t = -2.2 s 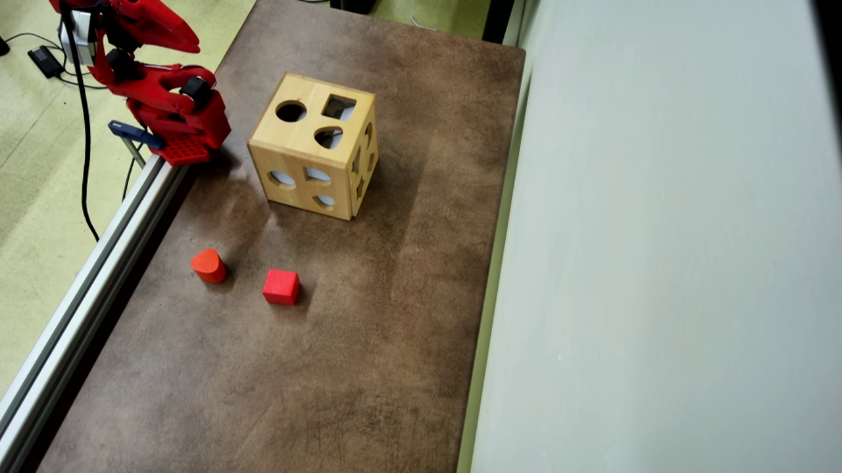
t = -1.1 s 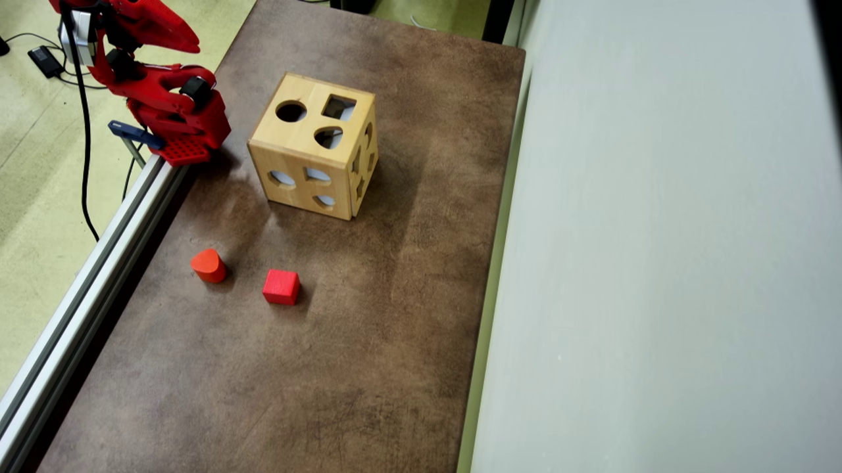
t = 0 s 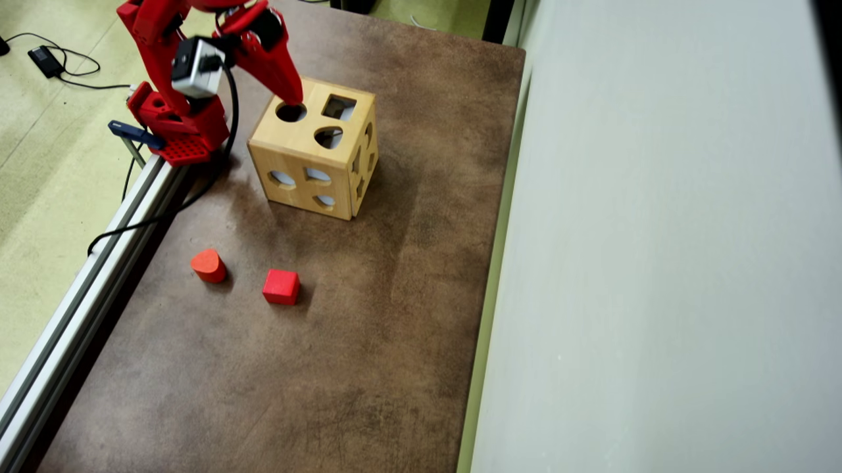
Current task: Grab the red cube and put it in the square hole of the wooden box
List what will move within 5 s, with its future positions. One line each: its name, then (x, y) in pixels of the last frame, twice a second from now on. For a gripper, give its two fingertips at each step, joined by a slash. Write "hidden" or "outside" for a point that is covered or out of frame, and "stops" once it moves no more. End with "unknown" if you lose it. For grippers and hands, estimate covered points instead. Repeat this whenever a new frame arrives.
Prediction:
gripper: (297, 118)/(294, 118) (277, 208)/(273, 207) (270, 225)/(265, 224) (258, 243)/(223, 232) (269, 265)/(235, 255) (269, 265)/(234, 255) (269, 266)/(235, 254) (272, 274)/(238, 264) (272, 274)/(238, 264) (274, 279)/(241, 269) (274, 279)/(244, 270)

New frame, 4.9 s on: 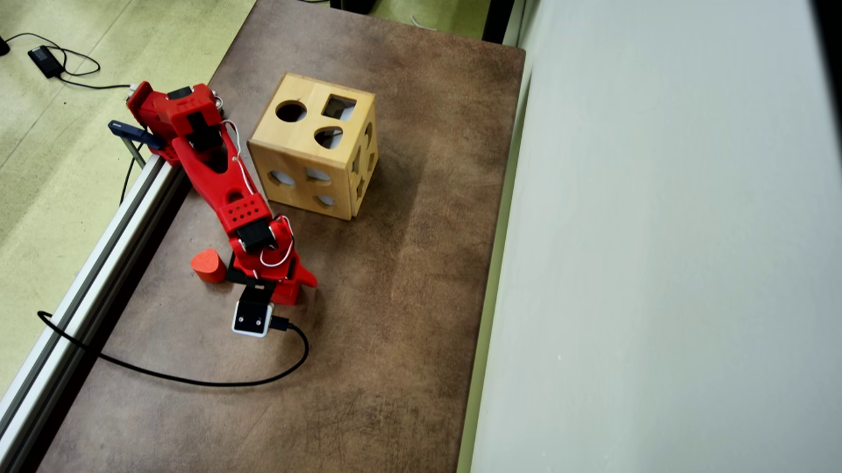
red cube: (282, 286) (280, 286) (253, 247) (292, 186) (327, 128) (332, 113) (329, 107) (326, 102) (328, 104) (337, 101) (337, 100)
gripper: (274, 278)/(241, 268) (275, 279)/(256, 274) (252, 239)/(233, 232) (287, 185)/(270, 177) (333, 123)/(314, 120) (326, 93)/(306, 90) (317, 100)/(298, 95) (317, 101)/(298, 94) (319, 106)/(300, 98) (333, 101)/(314, 95) (332, 100)/(315, 92)

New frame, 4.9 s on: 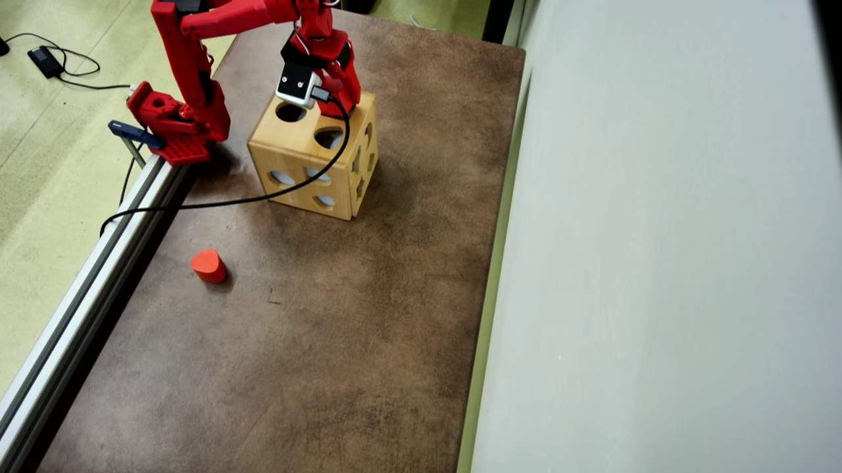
gripper: (332, 100)/(315, 93) (332, 100)/(315, 92) (330, 102)/(313, 94) (320, 101)/(293, 87) (303, 57)/(278, 54) (211, 16)/(210, 28) (209, 29)/(209, 41) (215, 37)/(215, 37) (216, 36)/(216, 37) (216, 35)/(215, 36) (211, 46)/(211, 47)

